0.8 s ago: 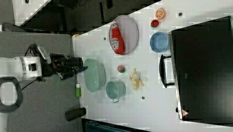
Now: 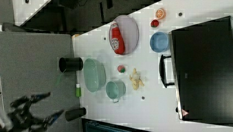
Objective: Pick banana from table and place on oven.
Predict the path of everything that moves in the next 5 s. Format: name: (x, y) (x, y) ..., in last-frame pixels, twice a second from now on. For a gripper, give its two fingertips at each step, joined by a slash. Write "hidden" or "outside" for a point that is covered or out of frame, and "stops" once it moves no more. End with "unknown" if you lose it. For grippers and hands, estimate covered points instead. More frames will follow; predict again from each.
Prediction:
yellow plush peeled banana: (136, 79) (136, 79) (136, 79) (136, 79) (137, 79) (128, 78) (114, 77) (90, 83) (93, 89) (141, 86) (173, 84)
black robot gripper: (50, 94)/(63, 111) (81, 86)/(92, 100) (112, 78)/(121, 90) (129, 76)/(137, 85) (134, 79)/(140, 83) (126, 79)/(131, 82) (111, 78)/(117, 81) (86, 83)/(93, 86) (89, 89)/(97, 93) (136, 86)/(143, 92) (169, 86)/(176, 91)

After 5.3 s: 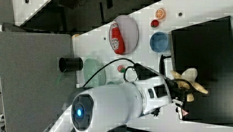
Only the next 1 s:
yellow plush peeled banana: (188, 84) (188, 77) (189, 71)
black robot gripper: (184, 86)/(193, 90) (162, 85)/(175, 93) (140, 84)/(158, 95)

